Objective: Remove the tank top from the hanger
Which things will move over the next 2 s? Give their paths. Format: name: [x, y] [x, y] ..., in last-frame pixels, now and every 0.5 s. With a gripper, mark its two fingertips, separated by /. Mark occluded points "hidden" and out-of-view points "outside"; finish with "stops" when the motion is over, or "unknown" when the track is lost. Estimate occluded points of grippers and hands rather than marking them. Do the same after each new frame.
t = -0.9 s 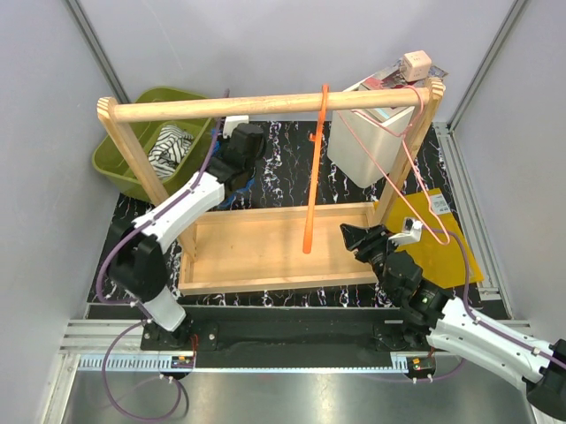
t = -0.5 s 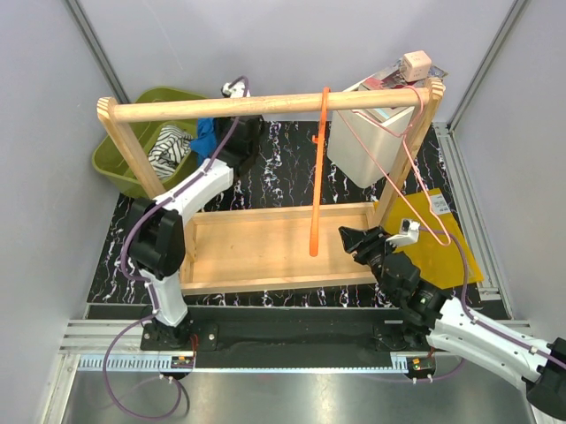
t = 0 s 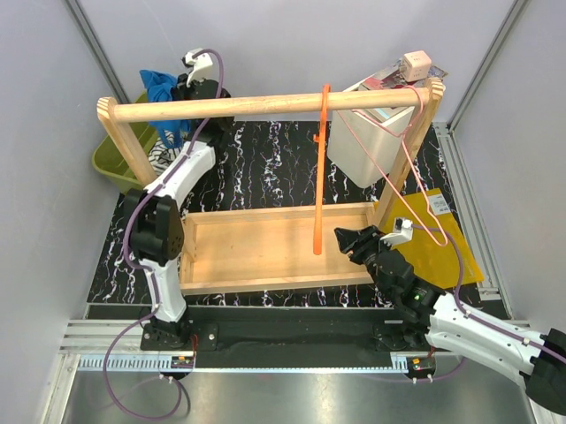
blue tank top: [164, 103] [168, 145] stops
robot's left gripper: [168, 92]/[168, 92] [160, 116]/[185, 109] [213, 143]/[243, 137] [261, 248]/[284, 253] [264, 287]/[270, 301]
robot's right gripper: [337, 229]/[347, 234] [336, 229]/[346, 234] [340, 228]/[349, 233] [334, 245]/[343, 248] [326, 267]/[332, 265]

